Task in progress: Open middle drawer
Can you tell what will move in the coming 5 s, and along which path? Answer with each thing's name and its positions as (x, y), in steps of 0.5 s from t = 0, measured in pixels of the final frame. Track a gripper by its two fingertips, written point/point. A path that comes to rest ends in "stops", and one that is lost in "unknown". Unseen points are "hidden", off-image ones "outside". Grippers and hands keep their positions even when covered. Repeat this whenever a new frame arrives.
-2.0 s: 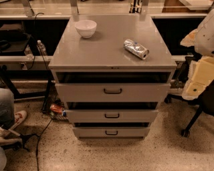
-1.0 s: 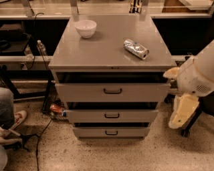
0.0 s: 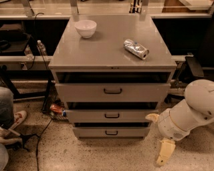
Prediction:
robot gripper: (146, 117)/(157, 165) (143, 119)/(152, 163) (140, 117)/(146, 159) (137, 115)/(142, 155) (135, 114)/(139, 153) (136, 112)/(139, 149) (136, 109)/(138, 142) (136, 108)/(137, 140) (134, 107)/(134, 137) (131, 106)/(132, 134) (130, 106)/(130, 131)

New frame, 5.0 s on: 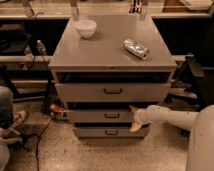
gray drawer with black handle: (112, 113) (112, 115) (112, 116) (112, 117) (112, 118) (112, 119) stops
robot gripper: (130, 106)/(130, 131) (132, 111)/(133, 126) (134, 114)/(134, 124) (134, 115)/(134, 124) (134, 116)/(134, 124) (135, 118)/(135, 127) (135, 119)/(135, 127) (135, 119)/(134, 130) (136, 117)/(135, 136) (137, 114)/(136, 142) (137, 114)/(136, 141)

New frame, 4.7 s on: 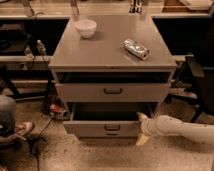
robot gripper: (137, 113)/(137, 145) (137, 115)/(136, 139) (136, 118)/(135, 134) (135, 121)/(134, 131) (136, 122)/(135, 133) (136, 123)/(136, 134) stops

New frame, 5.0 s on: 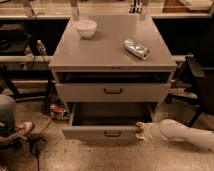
gray drawer with black handle: (111, 122) (111, 122) (111, 123) (111, 123) (111, 123) (111, 124) (111, 127) (111, 130) stops
robot gripper: (136, 124)/(136, 135) (139, 120)/(140, 147) (139, 119)/(141, 153) (138, 121)/(141, 155) (137, 122)/(141, 156) (139, 126)/(140, 150) (140, 132)/(141, 149) (141, 137)/(141, 150) (141, 137)/(141, 150) (141, 136)/(141, 150) (141, 132)/(141, 153)

